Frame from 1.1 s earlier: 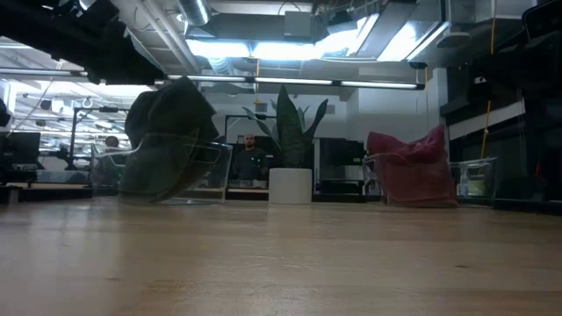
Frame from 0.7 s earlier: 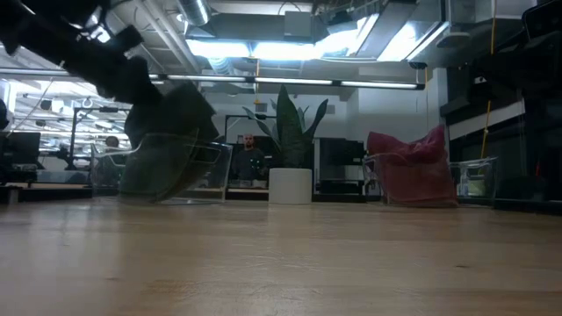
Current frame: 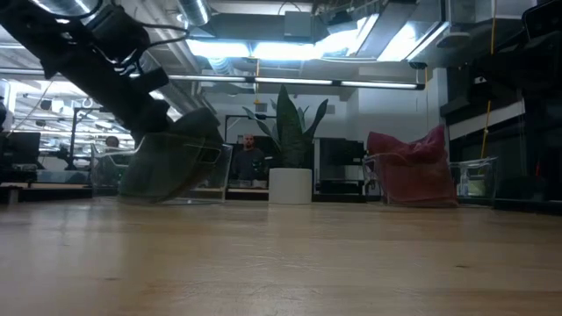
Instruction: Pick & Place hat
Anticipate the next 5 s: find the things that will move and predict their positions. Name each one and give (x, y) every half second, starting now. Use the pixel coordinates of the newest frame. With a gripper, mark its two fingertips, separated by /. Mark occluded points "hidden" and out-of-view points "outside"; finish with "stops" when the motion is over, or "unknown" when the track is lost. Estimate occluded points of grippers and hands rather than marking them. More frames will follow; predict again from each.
robot's left gripper: (173, 142)/(180, 144) (182, 121)/(188, 121) (185, 70)/(190, 66) (173, 13)/outside outside (120, 11)/outside (125, 11)/outside (133, 64)/(114, 53) (133, 71)/(117, 63) (146, 66)/(134, 57) (144, 72)/(131, 64)

